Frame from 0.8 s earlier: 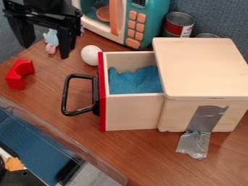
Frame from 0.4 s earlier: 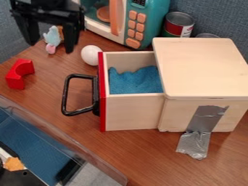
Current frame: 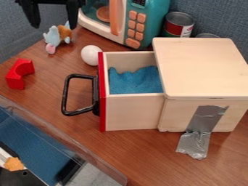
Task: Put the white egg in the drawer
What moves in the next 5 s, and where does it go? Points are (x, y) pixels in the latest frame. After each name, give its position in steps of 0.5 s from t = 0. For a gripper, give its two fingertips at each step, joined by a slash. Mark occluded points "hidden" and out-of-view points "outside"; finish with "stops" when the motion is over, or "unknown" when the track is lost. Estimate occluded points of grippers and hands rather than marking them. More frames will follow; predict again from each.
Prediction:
white egg: (92, 55) (92, 55) (92, 55) (92, 55) (92, 55) (92, 56) (92, 50) (98, 25) (128, 31) (146, 47) (146, 59)
black robot gripper: (36, 28)/(73, 29) (46, 33)/(78, 27) (62, 37)/(89, 29) (80, 43)/(103, 35) (82, 53)/(105, 45) (81, 64)/(103, 56) (81, 61)/(103, 54) (85, 37)/(111, 33) (112, 41)/(143, 41) (129, 57)/(160, 59) (128, 69)/(161, 71)

